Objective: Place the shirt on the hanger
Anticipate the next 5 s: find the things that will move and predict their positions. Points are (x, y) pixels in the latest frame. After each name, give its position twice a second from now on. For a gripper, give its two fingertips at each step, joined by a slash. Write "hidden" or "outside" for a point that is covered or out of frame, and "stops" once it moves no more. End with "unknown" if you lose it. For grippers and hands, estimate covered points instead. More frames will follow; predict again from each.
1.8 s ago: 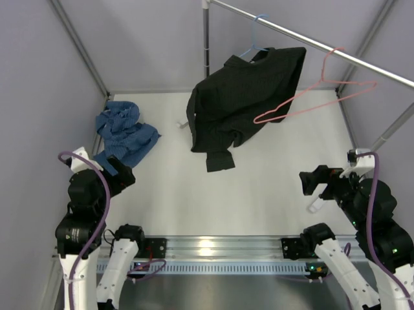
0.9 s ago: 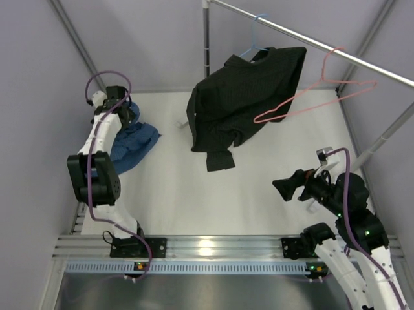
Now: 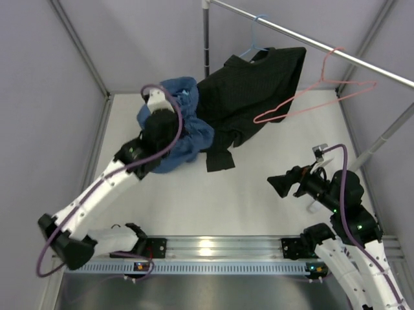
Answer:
blue checked shirt: (178, 127) (203, 173) (207, 176) (209, 178) (217, 180) (218, 166) (226, 203) (229, 217) stops
black shirt: (241, 100) (250, 100) (250, 99) (250, 99) (250, 99) (249, 100) (248, 102) stops
robot's left gripper: (180, 120)/(180, 120) (213, 213)/(213, 213) (225, 212)/(250, 217) (193, 194)/(218, 195) (177, 168)/(201, 166) (141, 130)/(165, 125) (192, 175)/(213, 186) (208, 189)/(227, 201) (214, 171)/(231, 183) (217, 186)/(225, 192) (214, 181)/(223, 187)
robot's right gripper: (269, 177)/(286, 171) (262, 180)/(277, 174) (237, 195)/(249, 192) (225, 194)/(234, 192) (230, 154)/(231, 154) (245, 113)/(245, 113) (245, 169)/(245, 169) (258, 190)/(258, 190) (260, 189)/(260, 189) (259, 191)/(259, 191) (259, 194)/(259, 193)

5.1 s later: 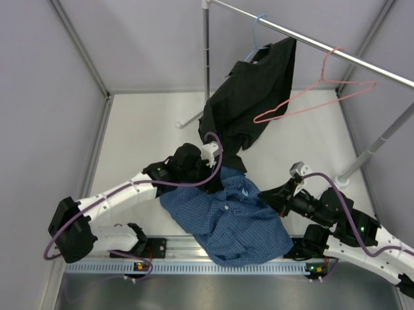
pink wire hanger: (318, 92) (318, 92) (318, 92) (318, 92) (318, 92) (318, 92) (328, 95) (316, 97) (324, 100) (321, 100) (318, 100)
robot's left gripper: (215, 182)/(223, 188) (218, 184)/(223, 188) (220, 184)/(220, 184) (239, 173)/(239, 173) (220, 199)/(220, 199) (222, 205)/(222, 205) (226, 213)/(226, 213) stops
robot's right gripper: (258, 193)/(259, 193) (258, 193)/(258, 193) (259, 192)/(259, 192) (246, 167)/(264, 160) (283, 127)/(308, 133) (276, 90)/(301, 100) (296, 111)/(309, 116) (314, 118)/(320, 120) (313, 120)/(317, 121) stops

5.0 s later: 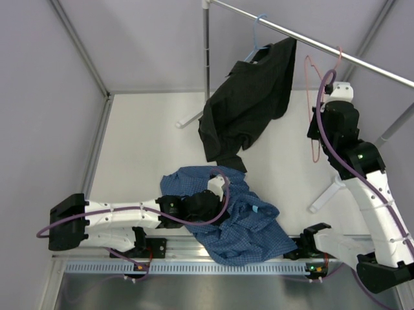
blue checked shirt: (228, 216) (228, 216) (228, 216) (228, 216) (224, 209) (224, 209) (225, 210) (224, 195) (224, 198) (225, 209) (222, 204)
pink wire hanger: (318, 100) (324, 94) (328, 85) (298, 127) (273, 188) (268, 186) (258, 186) (263, 174) (263, 173) (249, 180) (236, 176)
robot's left gripper: (229, 215)/(229, 215) (228, 214)/(228, 214) (227, 210)/(227, 210) (212, 177)/(212, 177) (208, 164)/(208, 164) (215, 169)/(215, 169) (232, 182)/(232, 182) (228, 176)/(228, 176) (223, 149)/(223, 149) (228, 177)/(228, 177) (204, 157)/(204, 157)
robot's right gripper: (315, 121)/(316, 121) (320, 111)/(320, 111) (324, 101)/(325, 101) (300, 145)/(301, 145) (286, 203)/(286, 203) (277, 201)/(278, 201) (264, 205)/(264, 205) (263, 191)/(263, 191) (268, 189)/(268, 189) (259, 198)/(259, 197) (246, 181)/(246, 181)

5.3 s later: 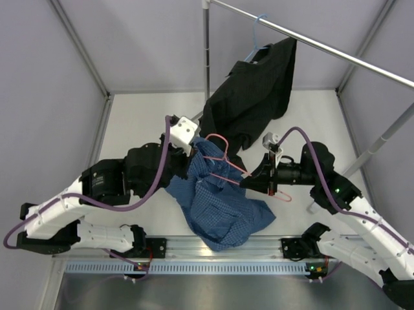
blue checked shirt: (217, 197) (220, 205) (214, 195) (215, 188) (216, 188) (217, 187) (218, 193) (218, 200) stops
pink wire hanger: (228, 171) (222, 170) (218, 166) (228, 159) (232, 160) (233, 161) (231, 171) (228, 182) stops
robot's left gripper: (196, 149)/(196, 149) (214, 179)/(214, 179) (235, 175)/(235, 175) (220, 151)/(220, 151) (236, 164)/(237, 166) (215, 133)/(231, 166) (216, 119)/(223, 155) (235, 156)/(230, 184) (234, 169)/(230, 186) (233, 174)/(230, 186) (235, 163)/(229, 193)
robot's right gripper: (240, 184)/(240, 184) (233, 178)/(233, 178) (226, 178)/(226, 177) (239, 176)/(239, 176) (240, 176)/(240, 175) (241, 176)/(241, 176) (240, 186)/(240, 186) (243, 193)/(243, 192) (243, 197)/(243, 197) stops

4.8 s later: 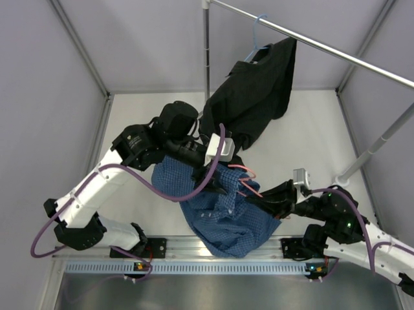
blue checked shirt: (217, 203) (217, 202) (217, 203) (217, 203) (216, 203) (213, 200) (213, 196) (215, 196) (223, 194) (230, 190) (231, 188)
pink wire hanger: (228, 185) (228, 185) (228, 185) (227, 187) (226, 183) (216, 164) (216, 155) (215, 162) (220, 167) (225, 165) (229, 163)
robot's left gripper: (234, 169)/(228, 193) (236, 160)/(230, 191) (235, 170)/(230, 187) (235, 174)/(230, 189) (231, 181)/(231, 182) (216, 158)/(217, 159) (218, 148)/(218, 149) (209, 154)/(209, 155) (209, 165)/(209, 165) (215, 167)/(215, 167) (219, 162)/(220, 163)
robot's right gripper: (245, 198)/(245, 197) (246, 198)/(246, 197) (248, 199)/(248, 199) (246, 200)/(246, 199) (246, 202)/(249, 186) (262, 183)/(272, 175) (229, 183)/(232, 182) (260, 160)/(261, 160) (272, 149)/(272, 149) (281, 143)/(282, 143) (284, 142)/(284, 142)

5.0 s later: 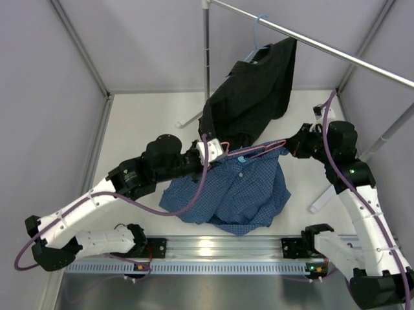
blue checked shirt: (230, 189) (235, 185) (234, 184) (228, 177) (226, 178) (230, 192) (234, 197) (244, 191) (263, 188) (261, 182) (263, 180)
pink wire hanger: (229, 163) (233, 160) (235, 162) (231, 152) (228, 156) (234, 182) (237, 191) (254, 174) (281, 165) (287, 159) (288, 155)
robot's left gripper: (219, 162)/(220, 163) (226, 164)/(226, 164) (222, 165)/(222, 166) (227, 143)/(228, 143) (222, 152)/(222, 152) (229, 177)/(229, 178) (231, 187)/(231, 188) (196, 151)/(208, 178) (193, 160)/(207, 180) (187, 148)/(187, 148) (185, 148)/(206, 157)
robot's right gripper: (284, 142)/(284, 142) (288, 135)/(288, 135) (278, 135)/(278, 135) (248, 169)/(249, 169) (258, 171)/(267, 163) (241, 175)/(246, 158) (229, 174)/(229, 168) (252, 152)/(252, 151) (289, 138)/(289, 138) (299, 133)/(300, 133) (303, 130)/(303, 130)

